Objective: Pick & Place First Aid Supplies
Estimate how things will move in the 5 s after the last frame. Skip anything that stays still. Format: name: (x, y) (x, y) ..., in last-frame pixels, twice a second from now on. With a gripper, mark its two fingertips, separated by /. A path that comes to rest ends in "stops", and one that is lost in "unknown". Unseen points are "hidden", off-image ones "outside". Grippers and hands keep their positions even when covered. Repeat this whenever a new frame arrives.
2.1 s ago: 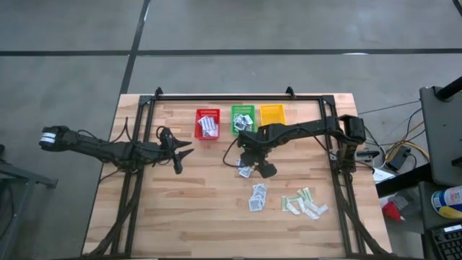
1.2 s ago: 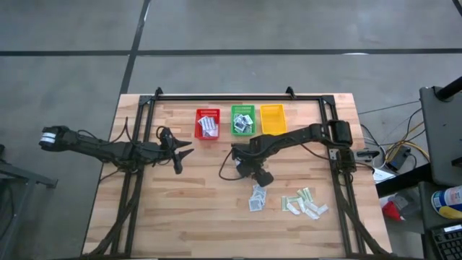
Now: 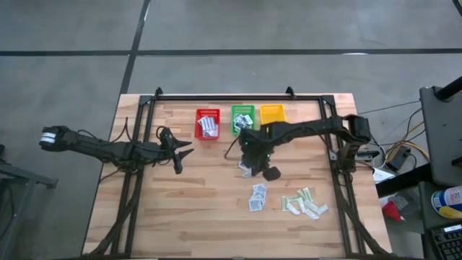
white and blue wipe packet: (248, 173) (255, 174) (246, 151) (239, 126) (239, 124) (240, 122) (241, 123) hidden hidden (242, 124) (242, 124)
robot's right gripper: (253, 177)/(253, 177) (259, 174)/(259, 175) (248, 155)/(248, 154) (240, 117)/(240, 117) (242, 119)/(242, 119) (241, 121)/(241, 117) (241, 117)/(241, 110) (239, 140)/(238, 136) (253, 162)/(251, 158) (265, 171)/(264, 168) (266, 181)/(265, 178)

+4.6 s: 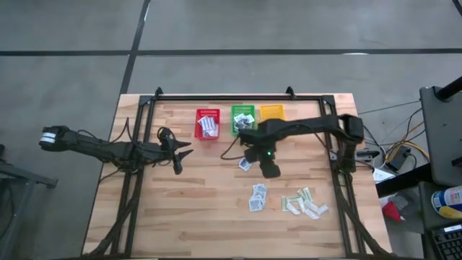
robot's right gripper: (264, 174)/(263, 170) (267, 184)/(266, 181) (269, 190)/(268, 188) (263, 189)/(261, 186) (263, 199)/(257, 192) (252, 205)/(247, 198) (249, 204)/(244, 198) (252, 202)/(248, 196) (254, 205)/(251, 200) stops

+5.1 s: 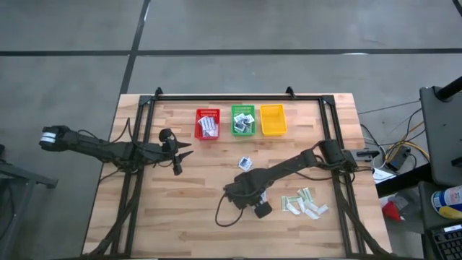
white and blue wipe packet: hidden (249, 205) (249, 205) (249, 205) (249, 205) (249, 204) (247, 202) (243, 199) (228, 190) (220, 179) (234, 184)
robot's right gripper: (251, 202)/(251, 202) (245, 199)/(245, 199) (243, 193)/(243, 193) (248, 201)/(246, 197) (244, 205)/(240, 198) (246, 204)/(242, 199) (243, 201)/(242, 200) (240, 195)/(240, 195) (225, 184)/(225, 184) (217, 174)/(217, 174) (224, 192)/(224, 192)

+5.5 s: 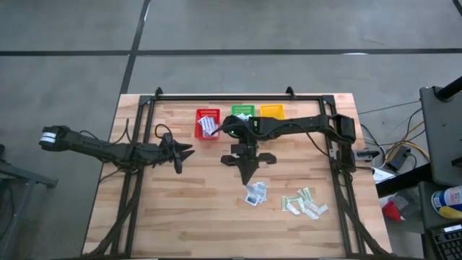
white and blue wipe packet: (250, 190) (237, 173) (248, 118) (240, 121) (240, 121) (240, 121) (240, 121) hidden (240, 121) stops
robot's right gripper: (245, 186)/(245, 186) (224, 171)/(224, 171) (234, 113)/(234, 113) (240, 113)/(240, 113) (240, 116)/(240, 116) (239, 115)/(239, 109) (248, 135)/(247, 130) (255, 163)/(254, 159) (270, 174)/(269, 172) (261, 183)/(260, 180) (261, 186)/(259, 183)

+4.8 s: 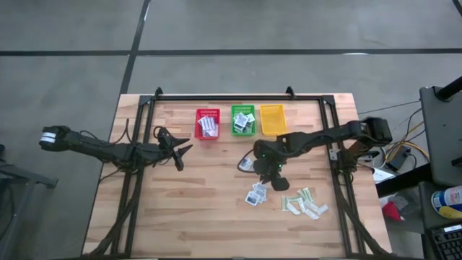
robot's right gripper: (262, 184)/(261, 182) (256, 185)/(254, 182) (254, 188)/(251, 183) (257, 189)/(253, 182) (259, 190)/(255, 182) (264, 191)/(259, 183) (261, 194)/(256, 187) (256, 196)/(251, 189) (252, 199)/(246, 192) (253, 195)/(248, 190) (252, 195)/(249, 191)

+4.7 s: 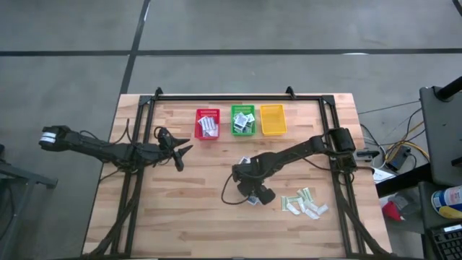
robot's right gripper: (253, 195)/(248, 190) (252, 194)/(250, 191) (250, 193)/(250, 192) (249, 190)/(249, 190) (249, 187)/(249, 187) (246, 183)/(246, 183) (243, 180)/(243, 180) (248, 185)/(247, 184) (250, 181)/(247, 175) (249, 172)/(246, 165) (248, 162)/(247, 155)

